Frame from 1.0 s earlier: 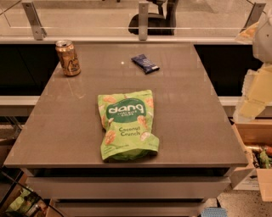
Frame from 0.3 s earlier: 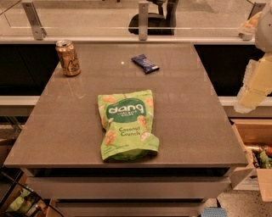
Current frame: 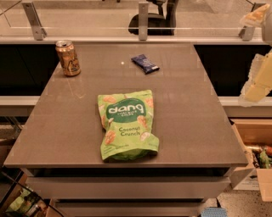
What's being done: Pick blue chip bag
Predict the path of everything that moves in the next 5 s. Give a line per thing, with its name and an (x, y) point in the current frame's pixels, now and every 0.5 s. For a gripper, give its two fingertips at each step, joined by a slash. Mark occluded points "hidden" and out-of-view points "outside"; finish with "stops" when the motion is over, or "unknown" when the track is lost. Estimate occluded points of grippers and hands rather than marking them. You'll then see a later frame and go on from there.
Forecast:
robot gripper: (241, 22)/(242, 104) (230, 11)/(244, 99) (214, 6)/(245, 100) (202, 6)/(245, 100) (188, 6)/(243, 94) (183, 7)/(244, 91) (177, 7)/(241, 90) (170, 11)/(235, 89) (160, 19)/(224, 86) (137, 21)/(188, 71) (139, 14)/(176, 53)

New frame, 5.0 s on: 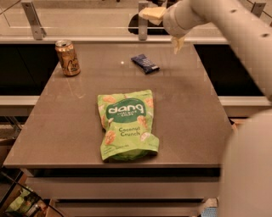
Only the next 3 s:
robot gripper: (139, 14)/(176, 53) (124, 29)/(164, 57) (119, 34)/(160, 58) stops

